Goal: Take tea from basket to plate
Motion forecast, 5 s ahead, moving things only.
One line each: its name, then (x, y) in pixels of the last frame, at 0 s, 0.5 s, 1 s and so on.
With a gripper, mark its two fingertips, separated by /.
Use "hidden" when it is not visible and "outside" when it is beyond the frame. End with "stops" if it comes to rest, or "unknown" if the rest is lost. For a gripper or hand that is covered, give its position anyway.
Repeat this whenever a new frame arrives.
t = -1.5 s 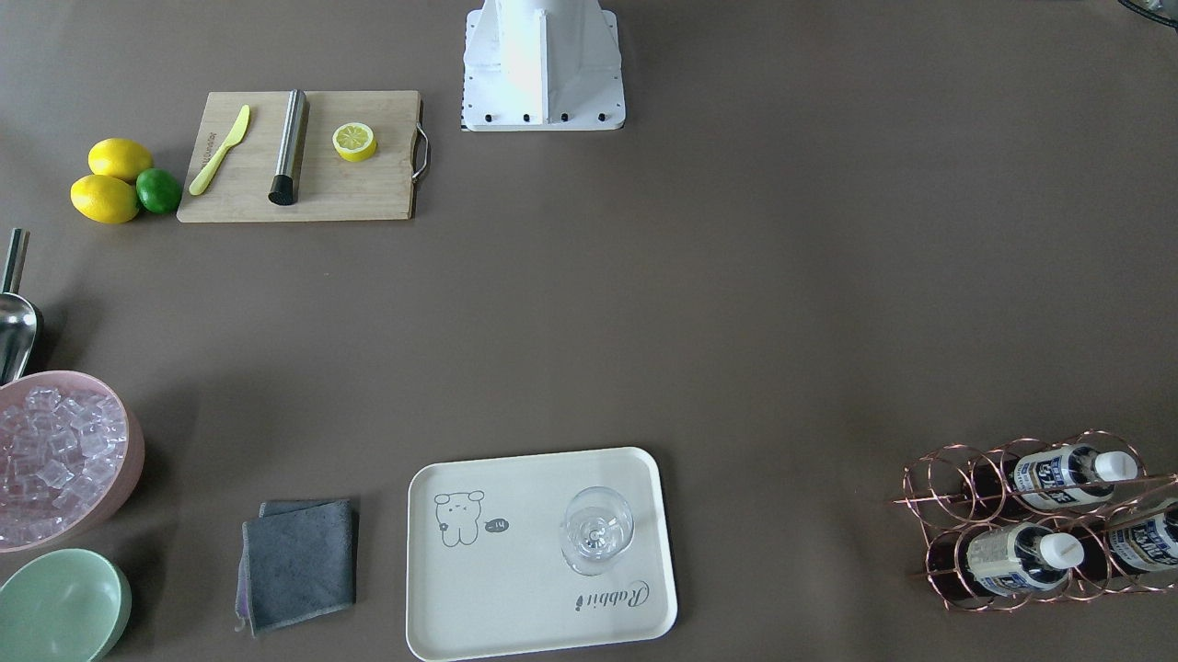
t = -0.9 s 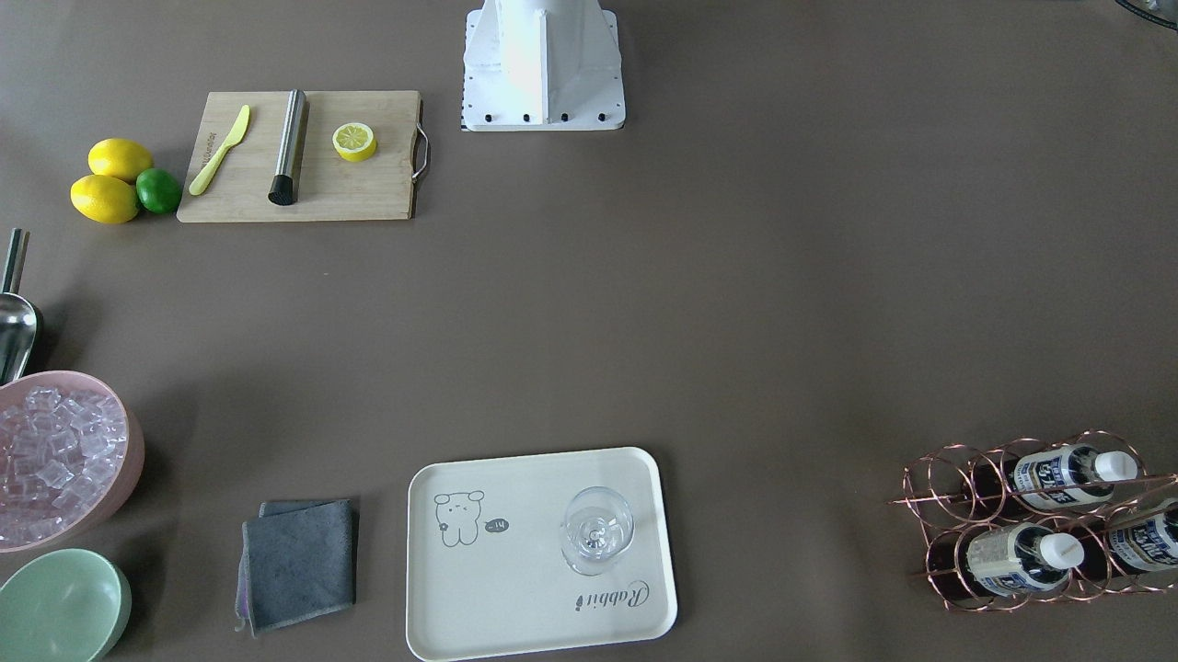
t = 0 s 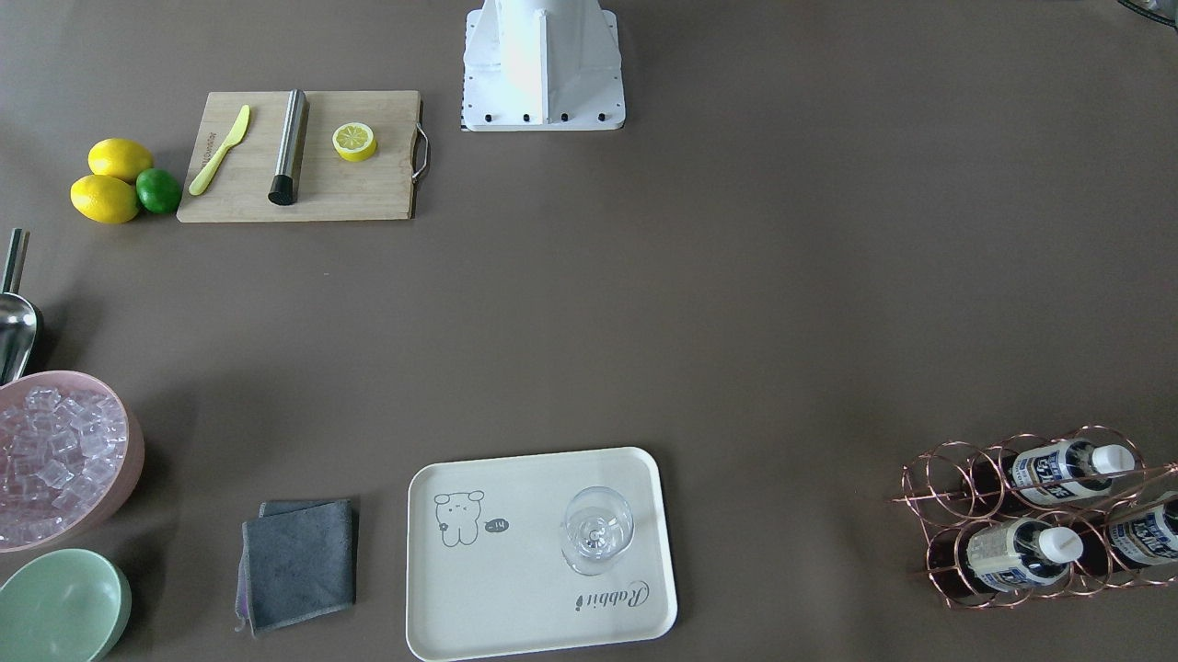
copper wire basket: (1051, 515) (1056, 476) (1077, 431) (1080, 392) (1032, 368) (953, 337) (837, 292) (728, 243) (686, 225) (659, 212) (632, 204)
tea bottle with white cap: (999, 557) (1011, 530) (1037, 483) (1040, 440) (981, 411) (893, 377) (774, 326) (666, 269) (622, 255) (595, 244) (568, 237)
tea bottle with white cap: (1045, 474) (1056, 437) (1082, 394) (1087, 354) (1034, 326) (955, 295) (844, 253) (737, 208) (689, 192) (659, 179) (631, 172)
tea bottle with white cap: (1141, 539) (1143, 503) (1156, 465) (1157, 430) (1124, 405) (1050, 376) (923, 333) (803, 282) (759, 256) (734, 239) (707, 233)
robot's left gripper: outside outside outside outside outside (1105, 265)/(1090, 246) (937, 219)/(928, 203) (793, 162)/(788, 148) (714, 131)/(709, 118) (681, 118)/(677, 105) (629, 117)/(626, 105)

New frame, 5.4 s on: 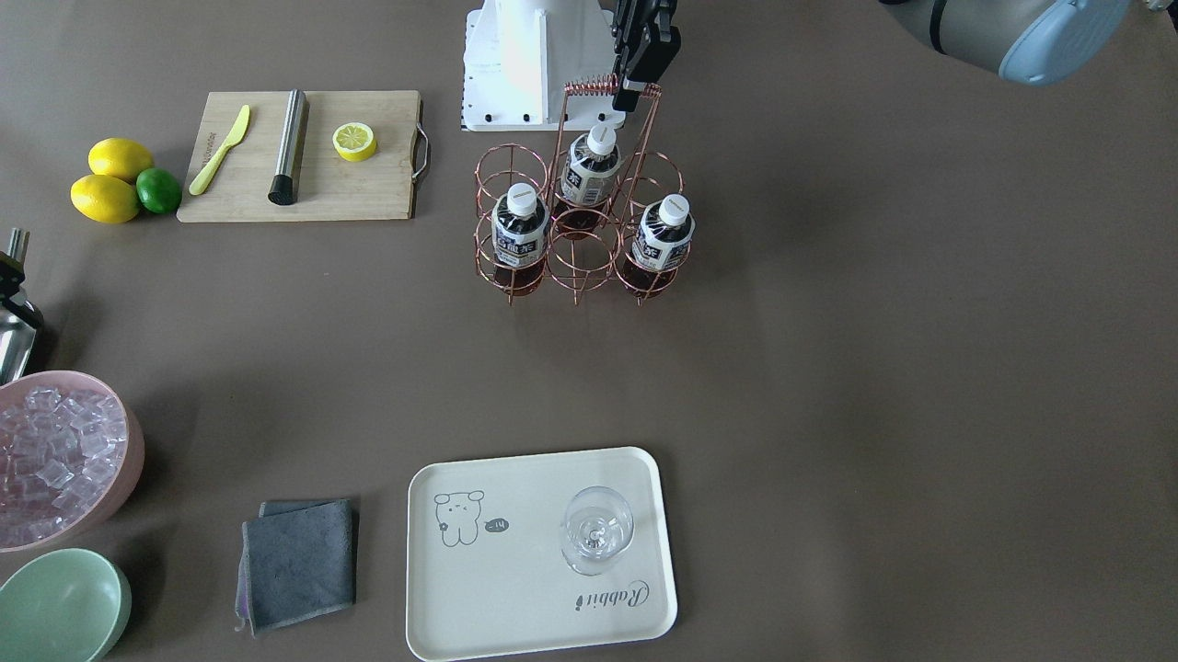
robot's left gripper: (600, 127)/(598, 114) (587, 138)/(585, 125) (584, 144)/(582, 131) (579, 140)/(577, 127) stops
robot's right gripper: (97, 321)/(17, 376) (250, 282)/(186, 343) (357, 255)/(299, 314) (432, 246)/(377, 304) (457, 232)/(404, 292) (476, 202)/(422, 264) (500, 184)/(449, 244) (522, 179)/(473, 235) (526, 198)/(490, 239) (529, 216)/(491, 258) (532, 227)/(495, 268)

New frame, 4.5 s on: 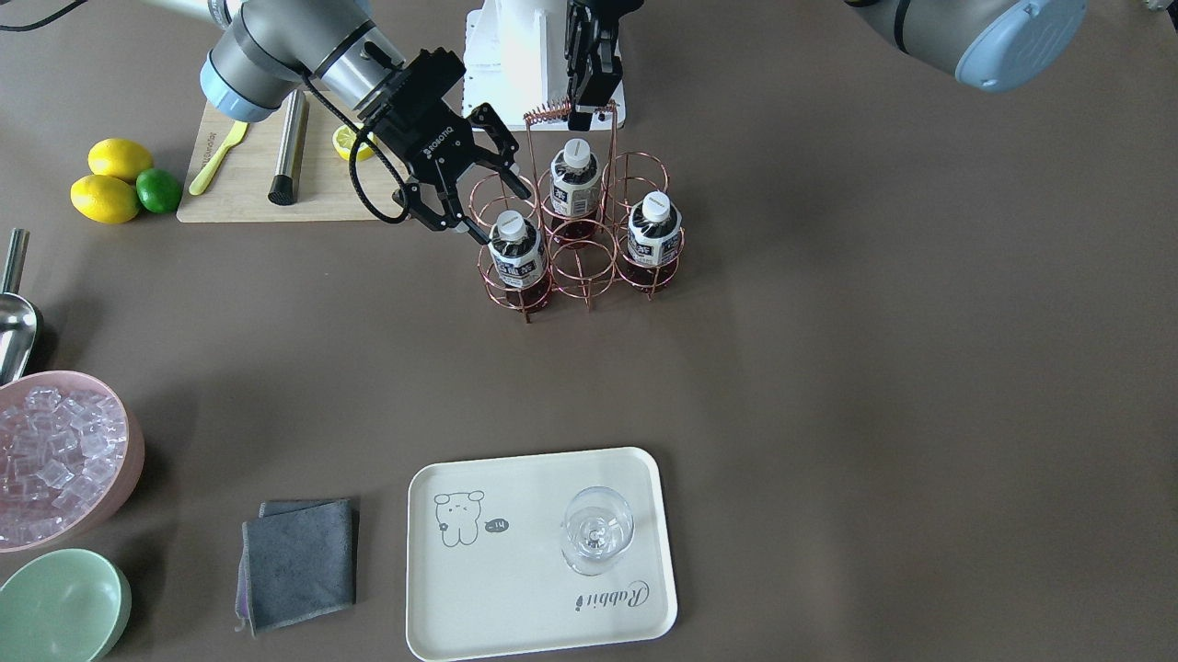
copper wire basket: (578, 226) (578, 226) (578, 226) (578, 225) (578, 224) (578, 224) (567, 227) (549, 232) (578, 245) (630, 261) (711, 292)
tea bottle with white cap: (519, 257) (519, 257) (518, 256) (510, 243) (502, 231) (485, 220) (442, 317) (389, 496) (397, 554) (434, 555) (463, 555)
tea bottle with white cap: (574, 189) (574, 189) (574, 189) (574, 188) (574, 188) (574, 188) (566, 192) (551, 200) (582, 212) (633, 225) (714, 252)
tea bottle with white cap: (652, 239) (652, 239) (651, 239) (650, 238) (650, 237) (650, 237) (640, 246) (624, 260) (658, 277) (715, 295) (758, 309)
robot's left gripper: (576, 139)/(573, 126) (575, 139)/(573, 126) (574, 138)/(572, 125) (574, 138)/(571, 125) (573, 137)/(571, 124) (573, 137)/(570, 124) (570, 136)/(567, 122) (574, 139)/(572, 126) (604, 149)/(600, 136) (663, 160)/(658, 147) (802, 199)/(793, 184)
robot's right gripper: (529, 215)/(491, 257) (532, 227)/(494, 268) (533, 230)/(507, 258) (531, 221)/(512, 241) (513, 198)/(492, 220) (478, 174)/(453, 200) (368, 275)/(334, 301) (332, 483)/(295, 507) (394, 578)/(358, 598) (440, 579)/(406, 597) (479, 553)/(447, 569)

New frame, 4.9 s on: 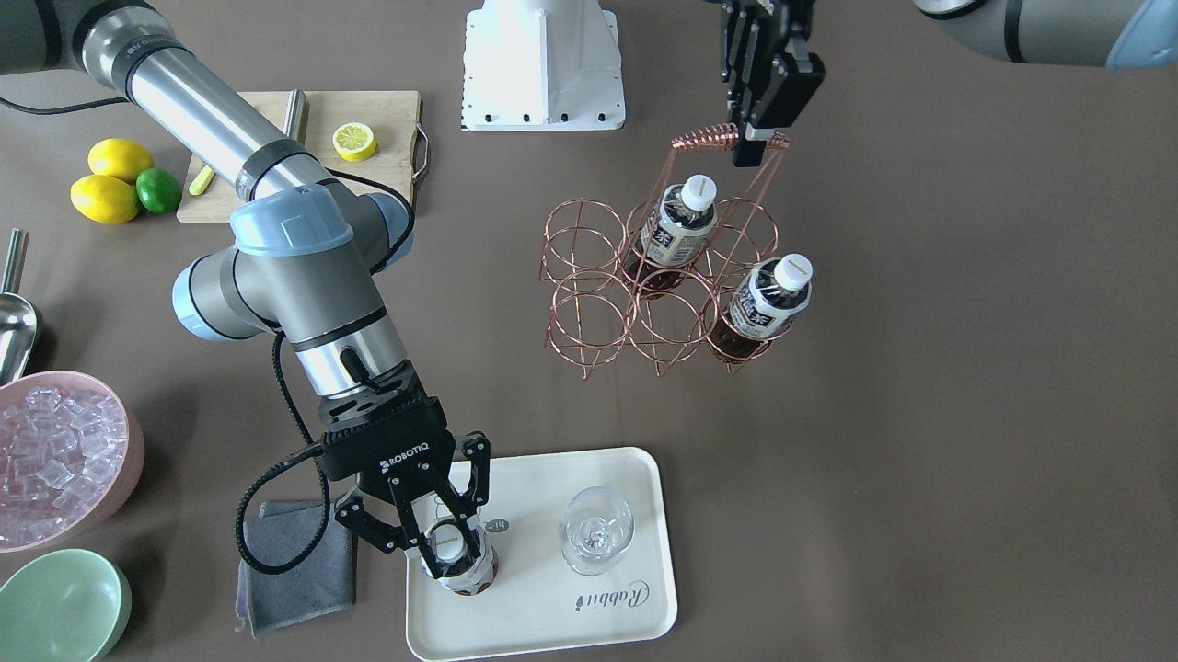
copper wire basket: (670, 274) (838, 349) (1007, 423) (1131, 481) (1144, 494) (1141, 492) (1137, 490) (1129, 492) (1115, 496) (1102, 501) (1099, 502)
tea bottle with white cap: (672, 235) (845, 306) (1018, 377) (1145, 433) (1153, 449) (1148, 449) (1144, 449) (1133, 449) (1117, 450) (1101, 450) (1097, 451)
tea bottle with white cap: (758, 309) hidden hidden hidden hidden hidden hidden (1166, 529) (1160, 535) (1154, 541) (1152, 542)
robot's left gripper: (751, 184)/(744, 169) (1003, 262)/(987, 242) outside outside outside outside outside outside outside outside outside
robot's right gripper: (471, 559)/(439, 576) (505, 538)/(451, 566) (527, 513)/(437, 560) (431, 485)/(318, 533) (206, 390)/(73, 407) outside outside outside outside outside outside

